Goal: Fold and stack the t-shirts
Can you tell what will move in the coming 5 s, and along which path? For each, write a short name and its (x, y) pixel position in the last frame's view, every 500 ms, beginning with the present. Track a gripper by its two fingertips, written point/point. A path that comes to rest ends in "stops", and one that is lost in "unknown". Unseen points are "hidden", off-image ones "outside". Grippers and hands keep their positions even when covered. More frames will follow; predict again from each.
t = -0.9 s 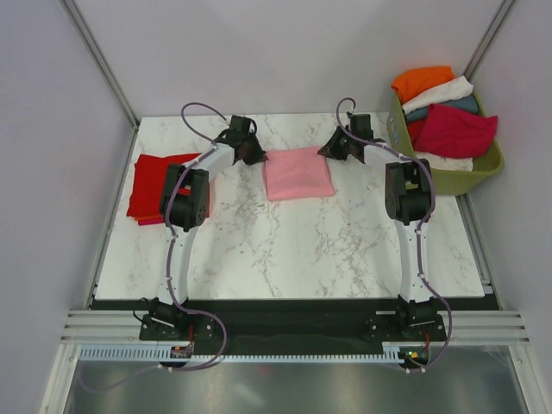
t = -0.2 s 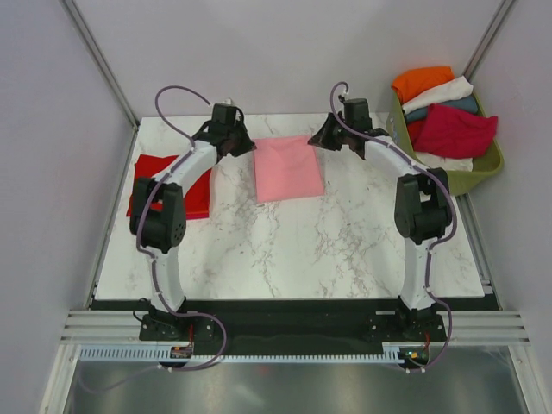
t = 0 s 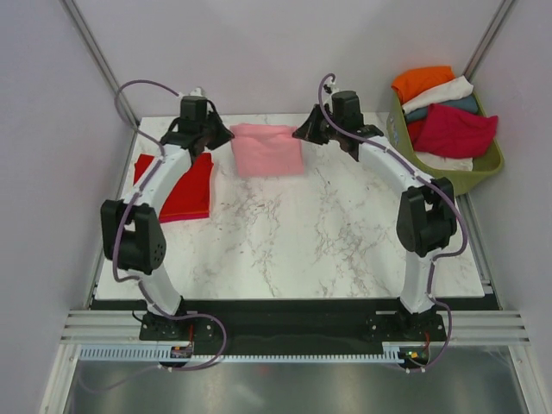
folded pink t-shirt: (267, 150) (220, 168) (172, 185) (165, 187) (165, 185) (168, 182) stops
robot's left gripper: (233, 136)/(233, 136) (163, 136)/(163, 136) (128, 161)/(128, 161) (121, 167)/(121, 167) (122, 165)/(122, 165) (127, 158)/(127, 158) (130, 157)/(134, 152) (125, 157)/(139, 138) (171, 141)/(190, 126) (234, 169)/(256, 161) (253, 206)/(275, 204)
robot's right gripper: (296, 136)/(296, 136) (230, 134)/(230, 134) (195, 175)/(195, 175) (191, 172)/(191, 172) (193, 167)/(193, 167) (200, 157)/(200, 157) (197, 153)/(202, 154) (210, 156)/(224, 157) (240, 146)/(259, 145) (288, 168)/(310, 167) (321, 200)/(346, 199)

